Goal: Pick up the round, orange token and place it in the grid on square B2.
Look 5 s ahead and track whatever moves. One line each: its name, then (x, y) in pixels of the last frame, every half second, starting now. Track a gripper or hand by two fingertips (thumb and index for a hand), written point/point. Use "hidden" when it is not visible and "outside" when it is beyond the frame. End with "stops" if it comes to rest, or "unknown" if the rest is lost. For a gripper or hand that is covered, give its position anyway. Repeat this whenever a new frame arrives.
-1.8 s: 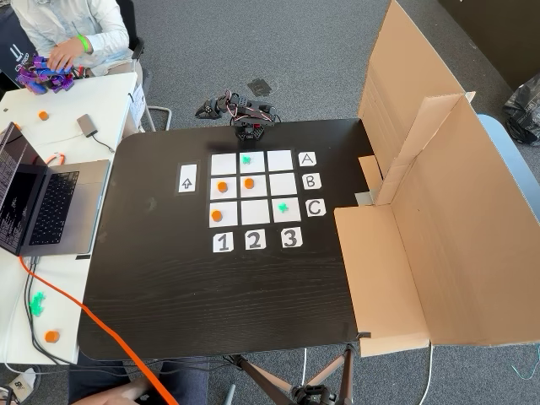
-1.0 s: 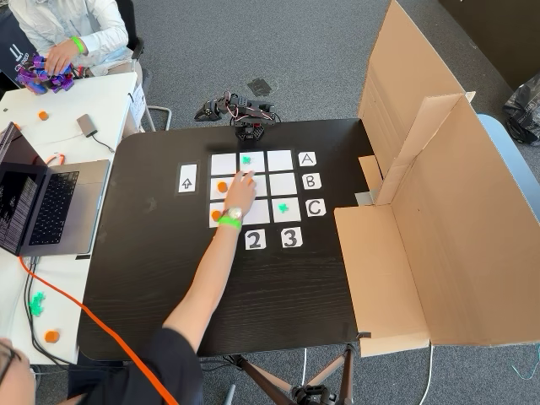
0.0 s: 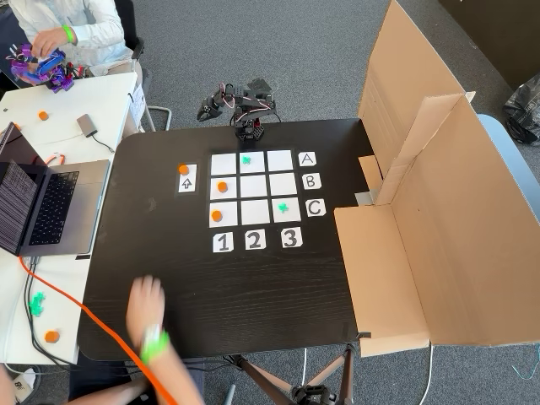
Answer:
round orange token: (183, 170) (183, 170) (183, 170) (183, 170) (183, 170) (183, 169) (182, 168) (187, 165) (194, 160) (219, 161) (241, 166)
black robot gripper: (197, 119)/(200, 121) (174, 112)/(190, 118) (156, 115)/(182, 122) (159, 152)/(184, 148) (163, 167)/(186, 161) (169, 175)/(186, 169) (175, 173)/(186, 169) (182, 169)/(191, 166) (191, 165)/(197, 162) (219, 166)/(221, 163) (244, 173)/(243, 169)
hand with wristwatch: (162, 292)/(157, 278) (129, 352)/(123, 344) (107, 397)/(99, 394) (124, 385)/(109, 385) (127, 384)/(111, 384) (129, 384)/(114, 382) (130, 383)/(116, 381) (135, 381)/(121, 379) (141, 378)/(129, 377) stops
operator's left hand (as seen): (30, 79)/(21, 77) (21, 75)/(11, 73) (14, 73)/(3, 73) (15, 85)/(3, 89) (16, 91)/(4, 96) (17, 95)/(5, 101) (16, 93)/(4, 100) (17, 91)/(5, 97) (18, 87)/(7, 91) (27, 87)/(17, 90) (37, 91)/(28, 95)
operator's right hand (as seen), green wristband: (40, 52)/(33, 55) (23, 49)/(16, 52) (10, 48)/(2, 53) (8, 60)/(2, 68) (7, 68)/(2, 76) (7, 71)/(2, 81) (7, 70)/(2, 80) (8, 64)/(2, 71) (9, 53)/(3, 58) (15, 49)/(7, 52) (21, 54)/(14, 60)

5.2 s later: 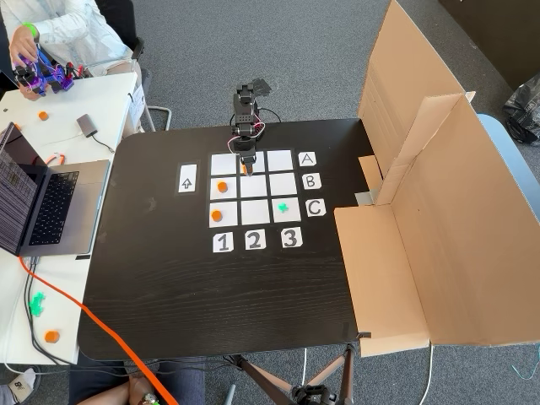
round orange token: (246, 169) (249, 177) (251, 183) stops
black robot gripper: (250, 175)/(249, 171) (251, 183)/(250, 178) (252, 190)/(252, 184) (253, 193)/(252, 184) (252, 195)/(250, 181) (243, 177)/(245, 169) (213, 147)/(216, 144) (193, 122)/(196, 122) (195, 112)/(197, 115) stops
operator's left hand (as seen): (40, 93)/(31, 97) (43, 98)/(35, 103) (46, 102)/(39, 108) (46, 103)/(40, 109) (45, 101)/(38, 107) (41, 94)/(32, 99) (34, 88)/(25, 92) (32, 85)/(23, 86) (34, 84)/(25, 84) outside outside
operator's right hand (as seen), green wristband: (24, 58)/(16, 65) (26, 65)/(20, 72) (29, 70)/(24, 79) (29, 71)/(26, 81) (28, 66)/(23, 74) (26, 52)/(19, 58) (31, 49)/(22, 53) (37, 53)/(27, 55) (49, 60)/(41, 63) (74, 64)/(69, 69) (98, 68)/(97, 75)

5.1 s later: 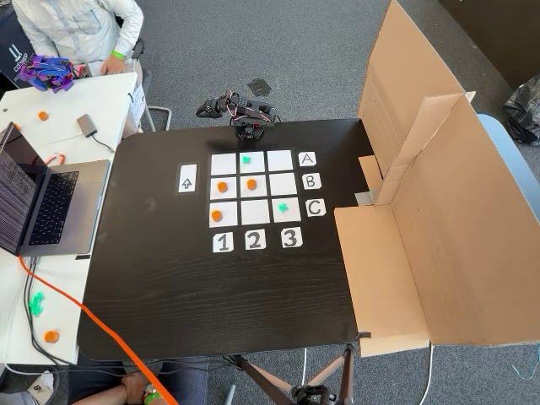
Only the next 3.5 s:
operator's left hand (as seen): outside (51, 18)/(43, 12) (49, 6)/(41, 0) (52, 15)/(50, 8) (57, 28)/(63, 21) (54, 32)/(61, 26) (51, 36)/(58, 31) (48, 39)/(56, 35)
operator's right hand (as seen), green wristband: (103, 69)/(103, 76) (102, 69)/(103, 76) (101, 70)/(103, 76) (103, 68)/(107, 75) (108, 64)/(114, 73) (105, 67)/(110, 74) (103, 69)/(107, 75) (100, 71)/(104, 76)

